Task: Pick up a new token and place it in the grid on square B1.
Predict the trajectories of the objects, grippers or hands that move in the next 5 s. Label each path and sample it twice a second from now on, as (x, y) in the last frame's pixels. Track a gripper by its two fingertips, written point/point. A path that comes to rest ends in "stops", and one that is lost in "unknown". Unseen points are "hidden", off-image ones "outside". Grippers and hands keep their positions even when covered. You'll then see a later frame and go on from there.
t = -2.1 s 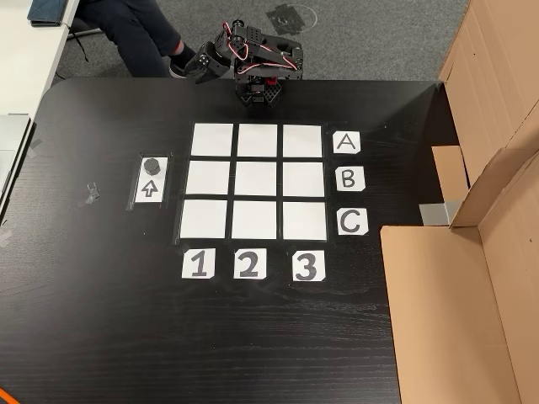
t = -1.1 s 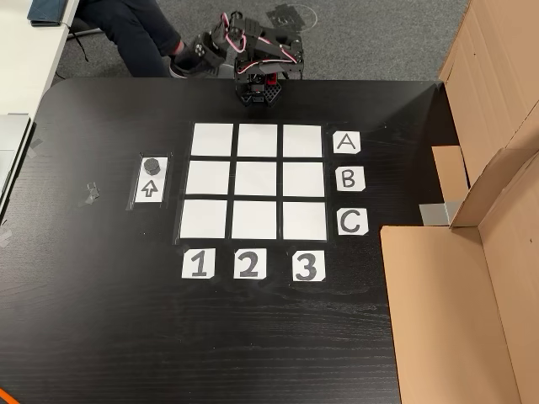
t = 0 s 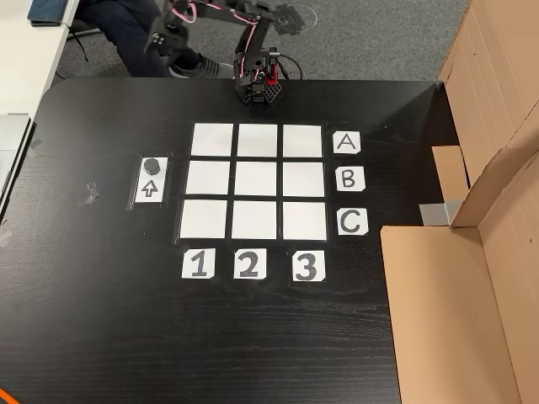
gripper: (164, 68)/(153, 65) (154, 97)/(142, 97) (149, 127)/(138, 129) (154, 148)/(140, 153) (158, 158)/(144, 164) (160, 160)/(144, 167) (161, 163)/(144, 171) (160, 165)/(144, 173) (159, 166)/(147, 171) stops

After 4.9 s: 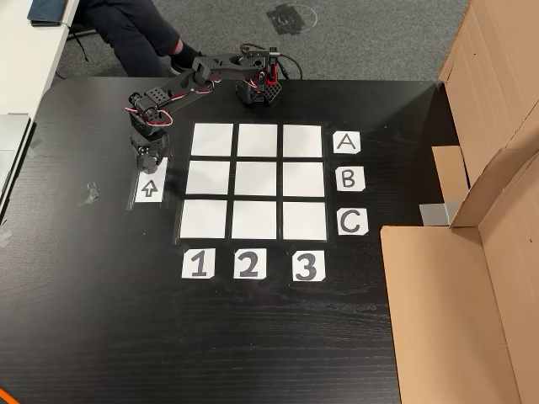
dark gray token: (149, 164) (149, 162) (147, 155) (158, 148) (175, 141) (195, 143) (204, 154) (206, 162) (208, 170) stops
gripper: (156, 166)/(146, 169) (157, 164)/(148, 167) (154, 157)/(143, 160) (163, 151)/(153, 154) (179, 142)/(170, 145) (204, 143)/(195, 148) (212, 155)/(204, 161) (213, 165)/(205, 171) (216, 170)/(209, 176) stops

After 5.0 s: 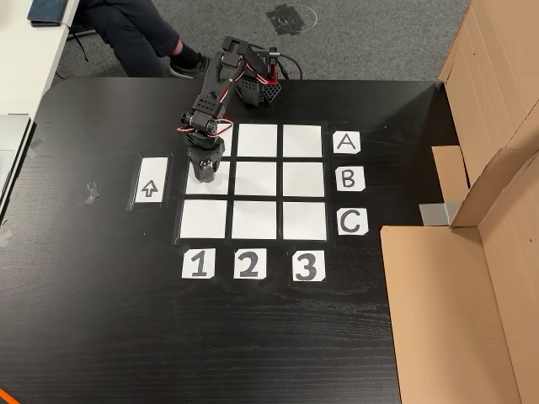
gripper: (215, 173)/(207, 179) (214, 173)/(207, 179) (214, 173)/(202, 182) (214, 170)/(195, 185) (213, 159)/(191, 171) (198, 123)/(173, 125) (170, 85)/(145, 77) (166, 58)/(143, 46) (174, 58)/(158, 45) (181, 62)/(173, 55) (188, 68)/(182, 62)

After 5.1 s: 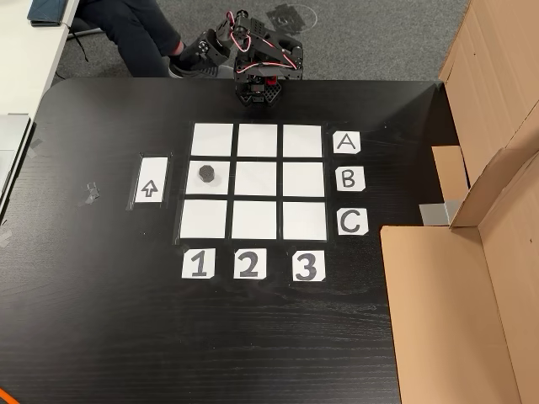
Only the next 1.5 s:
gripper: (189, 69)/(183, 63) (194, 77)/(188, 72) stops

